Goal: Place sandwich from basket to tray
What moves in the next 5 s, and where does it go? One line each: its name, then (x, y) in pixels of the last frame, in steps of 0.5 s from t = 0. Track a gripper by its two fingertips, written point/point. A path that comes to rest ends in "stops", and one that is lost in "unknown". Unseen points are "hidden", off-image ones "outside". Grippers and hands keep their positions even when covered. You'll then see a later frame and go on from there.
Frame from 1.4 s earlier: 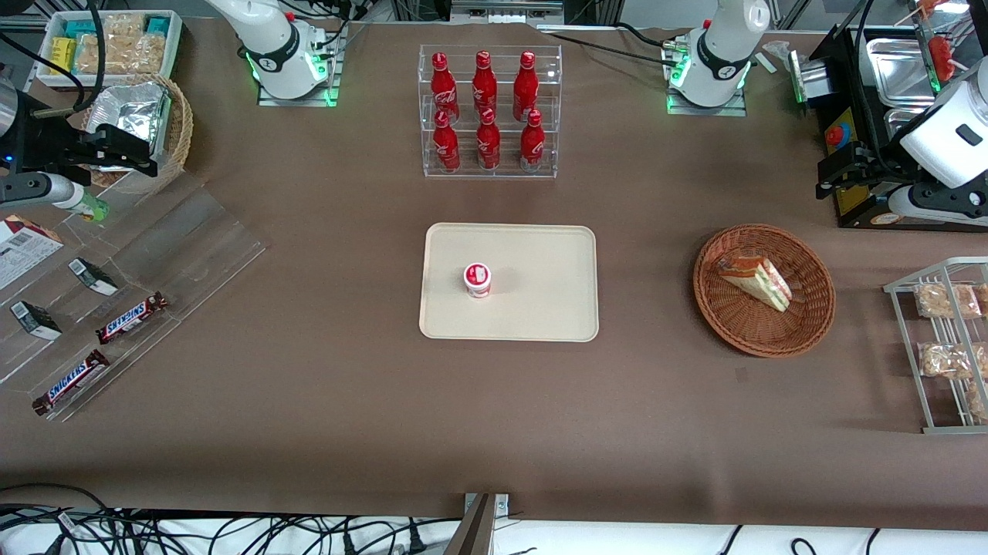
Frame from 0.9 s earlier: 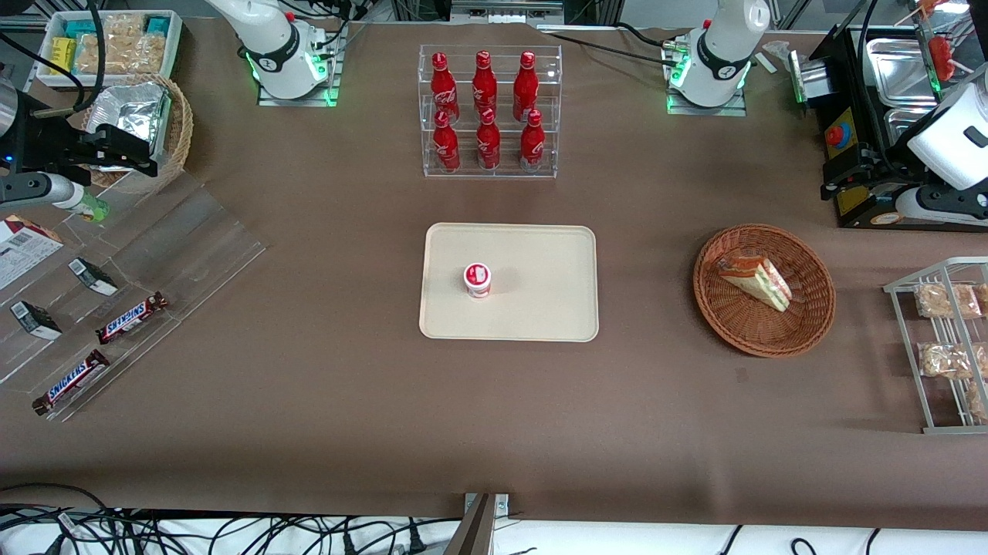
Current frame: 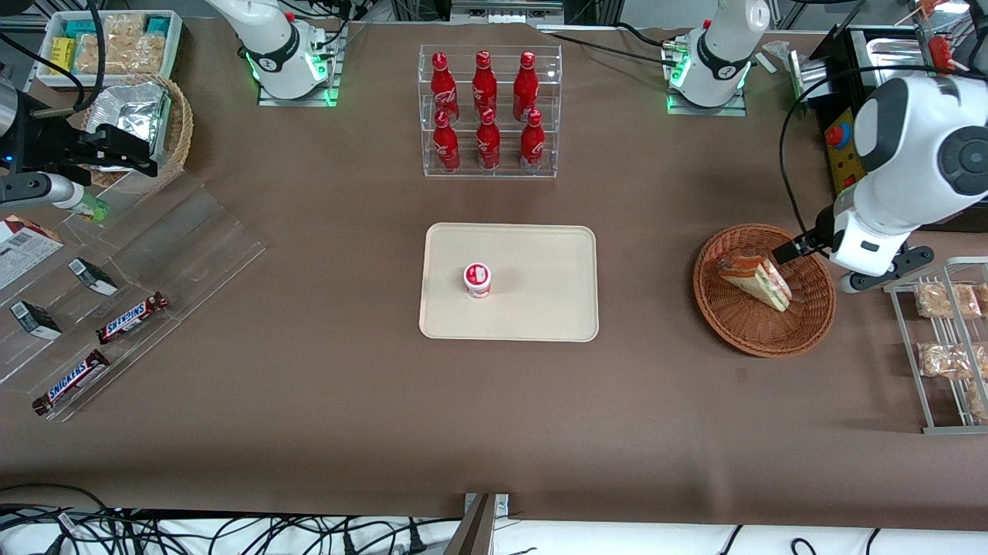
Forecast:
wrapped triangular sandwich: (756, 282) (756, 282) (756, 282) (756, 282) (757, 282) (762, 281) (779, 268) (778, 244) (716, 233) (632, 242) (577, 262)
gripper: (781, 257)/(826, 238) (759, 278)/(791, 251) (752, 290)/(778, 261) (746, 290)/(770, 261) (751, 286)/(766, 268) (756, 282)/(763, 274) (771, 267)/(777, 262) (801, 237)/(809, 233) (709, 214)/(719, 215) (628, 222)/(638, 224) (568, 246)/(576, 247)

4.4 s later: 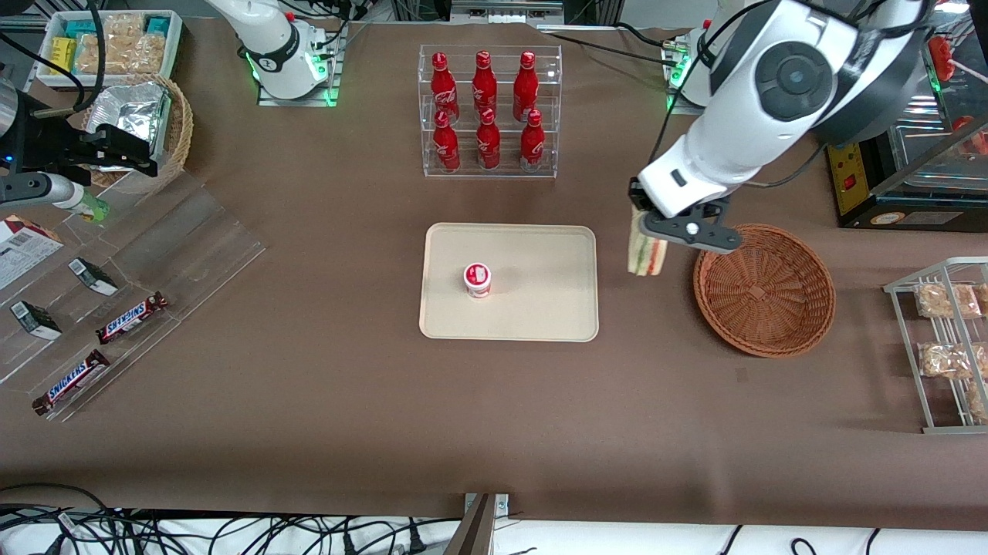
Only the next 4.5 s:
wrapped triangular sandwich: (647, 237) (583, 259) (558, 273) stops
gripper: (646, 217)/(656, 219) (577, 240)/(585, 242) (553, 259)/(561, 260) (550, 264)/(557, 264) (546, 264)/(560, 265) (533, 271)/(575, 271) (596, 285)/(645, 273) (649, 288)/(701, 267) (699, 275)/(753, 256) (810, 237)/(870, 228)

